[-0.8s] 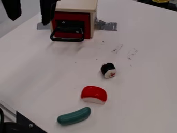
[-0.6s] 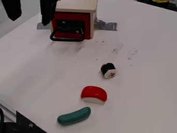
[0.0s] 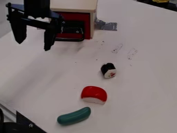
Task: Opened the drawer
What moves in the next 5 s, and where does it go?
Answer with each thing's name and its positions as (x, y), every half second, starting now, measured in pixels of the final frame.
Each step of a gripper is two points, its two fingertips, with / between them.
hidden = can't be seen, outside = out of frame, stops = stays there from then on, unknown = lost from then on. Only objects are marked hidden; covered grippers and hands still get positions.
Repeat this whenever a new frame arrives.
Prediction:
black robot gripper: (20, 43)/(47, 50) (28, 48)/(52, 54) (40, 46)/(59, 47) (51, 43)/(67, 40) (51, 48)/(65, 42) (51, 47)/(64, 40) (53, 44)/(66, 36) (55, 42)/(67, 34) (56, 45)/(67, 39) (58, 48)/(67, 43) (59, 50)/(67, 48)

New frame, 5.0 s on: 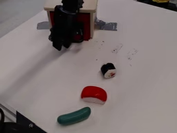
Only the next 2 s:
red wooden drawer with black handle: (71, 26) (67, 32) (65, 37) (64, 38) (64, 38)
black robot gripper: (59, 50)/(67, 48) (53, 62)/(61, 59) (48, 69)/(59, 65) (45, 64)/(62, 60) (43, 49)/(63, 48)

